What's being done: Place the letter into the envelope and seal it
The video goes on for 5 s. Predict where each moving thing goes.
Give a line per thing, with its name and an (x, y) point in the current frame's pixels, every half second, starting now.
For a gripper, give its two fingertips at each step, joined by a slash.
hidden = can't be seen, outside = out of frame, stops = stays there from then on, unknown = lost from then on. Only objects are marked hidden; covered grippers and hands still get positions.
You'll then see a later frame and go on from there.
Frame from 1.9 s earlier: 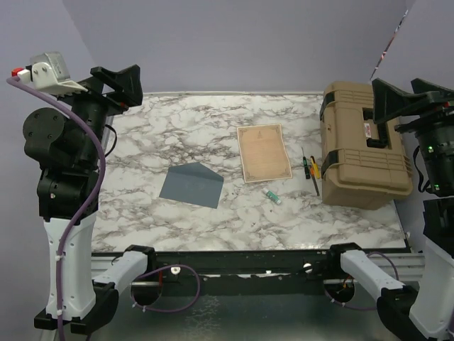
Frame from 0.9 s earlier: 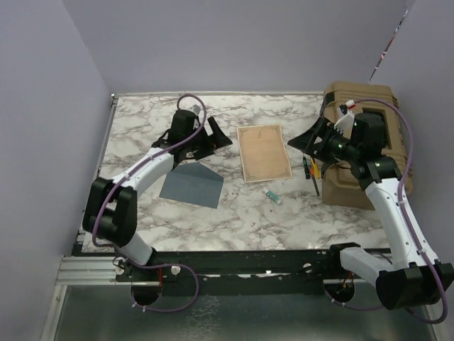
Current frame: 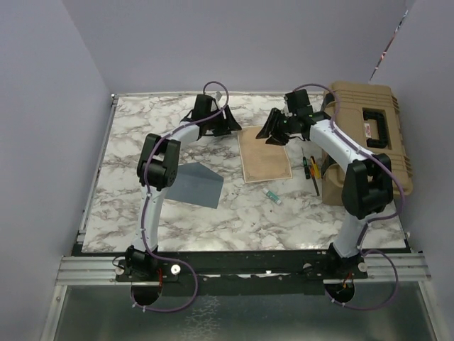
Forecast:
tan paper letter: (264, 153) (264, 153) (264, 154) (264, 157) (258, 145) (248, 129) (241, 133) (238, 142) (236, 145) (240, 136) (245, 128)
robot's left gripper: (231, 131)/(240, 128) (234, 135)/(240, 132) (241, 136)/(246, 132) (245, 139)/(245, 139) (241, 130)/(241, 130) (235, 103)/(235, 103) (231, 110)/(231, 110) (231, 118)/(231, 118) (231, 117)/(231, 117) (216, 117)/(222, 118) (222, 122)/(223, 122)
robot's right gripper: (257, 138)/(265, 142) (259, 155)/(269, 159) (260, 163)/(269, 166) (256, 164)/(265, 167) (258, 146)/(269, 150) (267, 110)/(284, 113) (261, 110)/(272, 99) (258, 120)/(263, 107) (253, 127)/(253, 127) (257, 120)/(257, 120) (260, 115)/(260, 115)

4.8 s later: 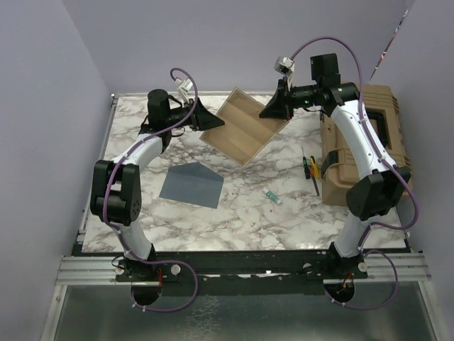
tan paper letter: (245, 126) (245, 130) (242, 129) (240, 129) (244, 141) (246, 148) (250, 143) (255, 131) (254, 119) (252, 118) (250, 122)
robot's left gripper: (219, 121)/(224, 122) (223, 123)/(223, 123) (228, 110)/(228, 110) (229, 111)/(229, 111) (238, 126)/(238, 126) (238, 128)/(238, 128) (229, 113)/(231, 117) (199, 113)/(214, 105) (241, 119)/(250, 117) (242, 114)/(249, 110) (244, 111)/(248, 107)
robot's right gripper: (259, 115)/(259, 115) (261, 115)/(261, 115) (251, 137)/(252, 130) (252, 123)/(257, 111) (251, 135)/(254, 122) (253, 144)/(252, 139) (253, 144)/(253, 144) (260, 122)/(260, 122) (255, 115)/(255, 115) (254, 117)/(254, 117) (252, 119)/(252, 119)

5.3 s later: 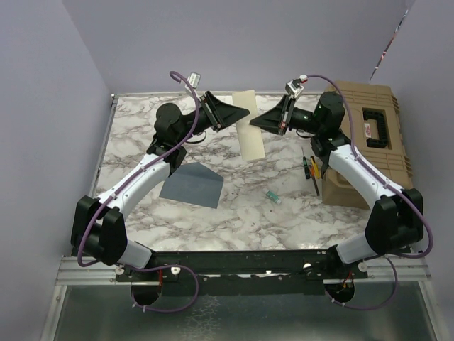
tan paper letter: (248, 125) (247, 124) (246, 118) (245, 111) (246, 109) (246, 110) (246, 111) (247, 114) (249, 121) (247, 132) (242, 138)
blue-grey envelope: (192, 185) (192, 185) (192, 185) (192, 185) (192, 185) (192, 185) (192, 185) (192, 185) (192, 185) (199, 182) (208, 178)
robot's left gripper: (246, 112)/(248, 110) (247, 112)/(247, 112) (247, 107)/(247, 107) (248, 99)/(248, 99) (244, 97)/(244, 97) (245, 97)/(245, 97) (243, 95)/(243, 95) (243, 98)/(243, 98) (193, 153)/(210, 139) (163, 212)/(176, 192) (177, 174)/(190, 161)
robot's right gripper: (251, 122)/(251, 122) (251, 122)/(252, 124) (252, 129)/(255, 125) (250, 135)/(250, 132) (258, 120)/(263, 109) (250, 123)/(249, 122) (250, 124)/(250, 124) (247, 117)/(247, 117) (250, 123)/(250, 123) (248, 142)/(248, 142) (240, 141)/(240, 141)

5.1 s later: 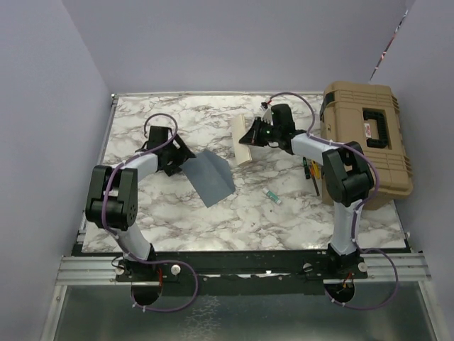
tan paper letter: (241, 139) (232, 150) (228, 157) (231, 168) (231, 171) (228, 174) (228, 173) (229, 174) (230, 179) (233, 180) (240, 185)
blue-grey envelope: (209, 178) (214, 178) (215, 178) (215, 179) (216, 179) (213, 182) (215, 182) (218, 183) (220, 186) (224, 188) (226, 188)
robot's left gripper: (181, 169)/(195, 157) (188, 169)/(202, 158) (191, 187)/(199, 181) (199, 195)/(205, 189) (199, 191)/(202, 188) (198, 192)/(201, 190) (202, 195)/(202, 195) (202, 195)/(202, 195) (204, 194)/(204, 194) (198, 196)/(203, 191) (191, 201)/(203, 194)
robot's right gripper: (240, 142)/(240, 142) (232, 153)/(232, 153) (230, 160)/(230, 160) (231, 168)/(231, 168) (231, 174)/(231, 174) (228, 176)/(228, 176) (227, 179)/(227, 179) (233, 173)/(233, 173) (228, 180)/(228, 180) (233, 182)/(233, 182) (240, 183)/(240, 183)

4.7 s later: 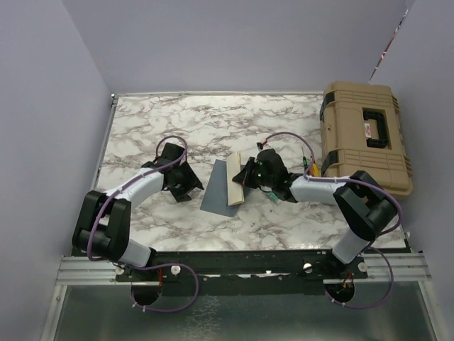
tan paper letter: (235, 179) (243, 189) (245, 193) (246, 193) (241, 188) (239, 188) (242, 185) (242, 183) (240, 185) stops
robot's left gripper: (192, 198)/(203, 189) (193, 200)/(204, 194) (196, 199)/(207, 193) (197, 199)/(207, 194) (200, 199)/(210, 194) (202, 199)/(212, 194) (204, 198)/(214, 193) (207, 199)/(216, 193) stops
robot's right gripper: (234, 179)/(234, 179) (241, 189)/(241, 189) (245, 193)/(245, 193) (246, 194)/(246, 194) (241, 189)/(241, 189) (240, 189)/(240, 189) (242, 187)/(242, 187) (243, 184)/(243, 184) (241, 186)/(241, 186) (239, 187)/(239, 187) (237, 187)/(237, 187)

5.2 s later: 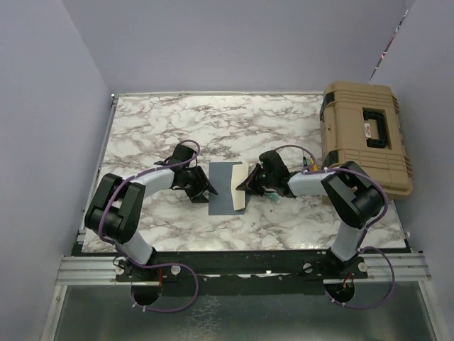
robot's left gripper: (209, 200)/(217, 193) (209, 200)/(217, 193) (209, 198)/(216, 192) (209, 197)/(216, 191) (208, 194)/(216, 189) (209, 192)/(216, 188) (207, 189)/(216, 185) (224, 172)/(226, 171) (234, 187)/(234, 187) stops

